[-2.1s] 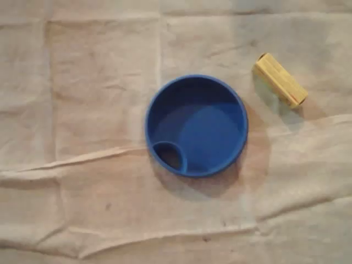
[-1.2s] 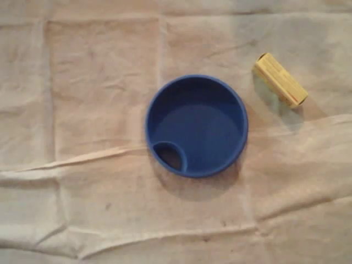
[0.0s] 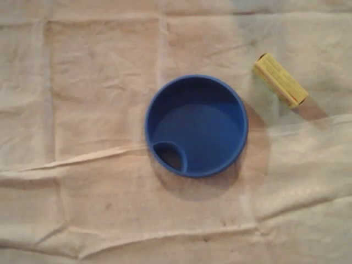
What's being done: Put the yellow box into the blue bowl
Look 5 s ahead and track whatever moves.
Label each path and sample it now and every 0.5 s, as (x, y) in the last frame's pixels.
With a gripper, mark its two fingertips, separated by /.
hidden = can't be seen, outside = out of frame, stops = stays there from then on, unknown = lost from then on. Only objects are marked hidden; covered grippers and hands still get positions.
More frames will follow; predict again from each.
yellow box: (280, 80) (280, 80) (280, 80) (280, 80) (280, 80) (280, 80) (280, 80) (280, 80) (280, 80) (283, 77) (287, 71)
black robot gripper: outside (293, 12)/(296, 8) (299, 56)/(303, 51) (280, 103)/(296, 67) (268, 103)/(293, 67) (283, 116)/(306, 78) (282, 117)/(306, 81) (274, 117)/(299, 81) (279, 116)/(302, 79) (288, 108)/(306, 79) (296, 95)/(306, 79)

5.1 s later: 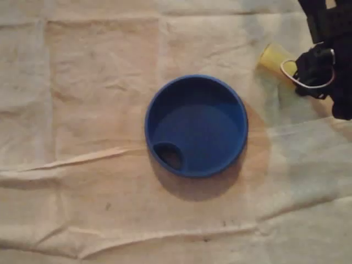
yellow box: (288, 69) (289, 68) (296, 70) (279, 77) (227, 97) (193, 122) (192, 129) (190, 136) (189, 139) stops
black robot gripper: (298, 92)/(306, 79) (299, 91)/(306, 79) (309, 93)/(315, 77) (291, 100)/(297, 82) (233, 119)/(242, 100) (197, 144)/(208, 124) (192, 147)/(207, 123) (186, 151)/(206, 122) outside outside outside

